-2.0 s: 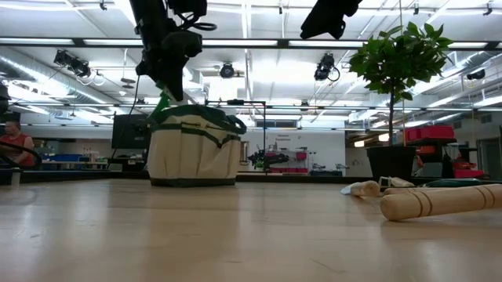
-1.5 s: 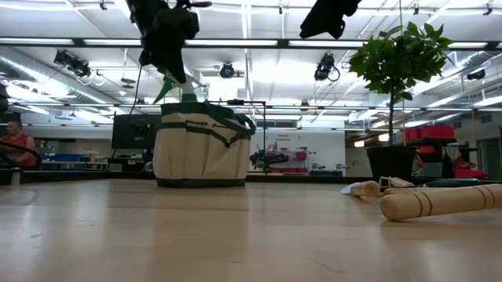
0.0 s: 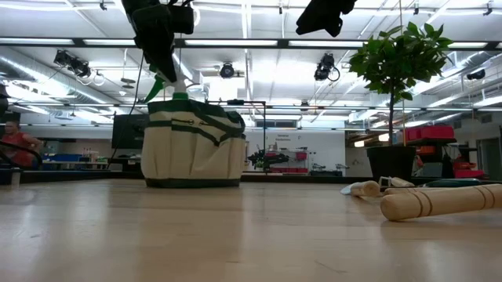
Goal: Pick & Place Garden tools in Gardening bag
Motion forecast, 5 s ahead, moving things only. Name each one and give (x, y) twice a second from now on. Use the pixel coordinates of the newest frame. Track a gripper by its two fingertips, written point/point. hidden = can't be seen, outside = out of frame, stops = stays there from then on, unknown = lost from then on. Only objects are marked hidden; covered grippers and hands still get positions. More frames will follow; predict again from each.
white and green spray bottle: (177, 121) (179, 134) stops
robot's left gripper: (174, 82)/(174, 80) (173, 84)/(174, 79) (185, 59)/(187, 51) (193, 45)/(194, 43) (196, 32)/(196, 31) (193, 10)/(193, 9) outside outside stops
robot's right gripper: (297, 25)/(297, 32) (297, 25)/(297, 32) (297, 25)/(297, 32) (297, 25)/(297, 32) (297, 26)/(297, 32) (299, 22)/(299, 28) (309, 20)/(309, 21) (320, 19)/(320, 19) (349, 33)/(349, 33) (376, 52)/(376, 52) (389, 60)/(389, 60)

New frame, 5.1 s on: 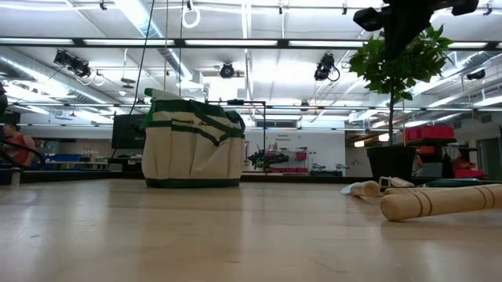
robot's right gripper: (389, 61)/(389, 61) (399, 74)/(390, 75) (418, 111)/(390, 110) (413, 120)/(386, 118) (404, 134)/(377, 133) (405, 149)/(378, 149) (415, 176)/(387, 173) (419, 188)/(391, 184) (415, 188)/(394, 185) (409, 187)/(400, 186) (410, 187)/(401, 186)

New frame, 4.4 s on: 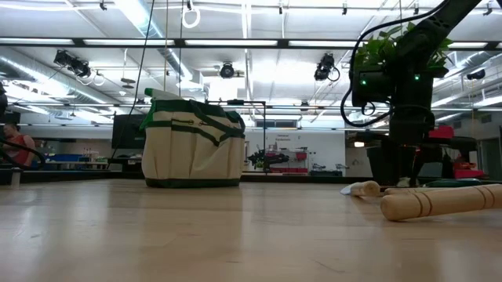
hand rake with wooden handle: (406, 183) (398, 178) (390, 174) (362, 152) (334, 124) (313, 91) (304, 66) (305, 38) (322, 11) hidden hidden
robot's right gripper: (410, 188)/(399, 186) (410, 187)/(401, 186) (407, 184)/(398, 183) (360, 151)/(354, 150) (337, 127)/(332, 125) (309, 88)/(304, 86) (298, 65)/(295, 64) (294, 31)/(293, 32) outside outside outside

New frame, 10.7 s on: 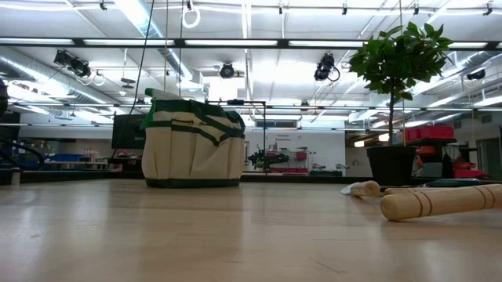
hand rake with wooden handle: hidden hidden hidden hidden hidden hidden hidden (224, 0) (221, 10) (218, 21) (215, 31)
robot's left gripper: outside outside outside outside outside outside outside outside outside outside (229, 20)/(230, 16)

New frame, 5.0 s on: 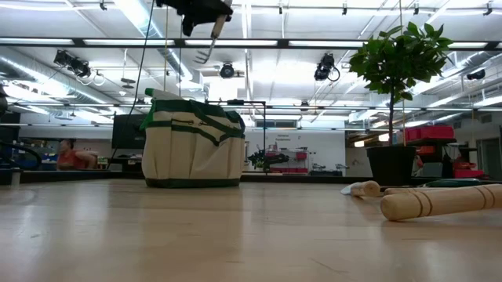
hand rake with wooden handle: (215, 31) (208, 58) (201, 85) (198, 93) (197, 96) (209, 118) (212, 123) (212, 123) (212, 124) (212, 125) (209, 128)
robot's left gripper: (229, 20)/(230, 16) (221, 51)/(222, 47) (214, 72)/(216, 69) (212, 78)/(214, 75) (210, 83)/(212, 80) (207, 89)/(211, 85) (206, 89)/(212, 83) (211, 80)/(217, 74) (229, 92)/(235, 87) (233, 109)/(239, 105) (232, 111)/(236, 109)

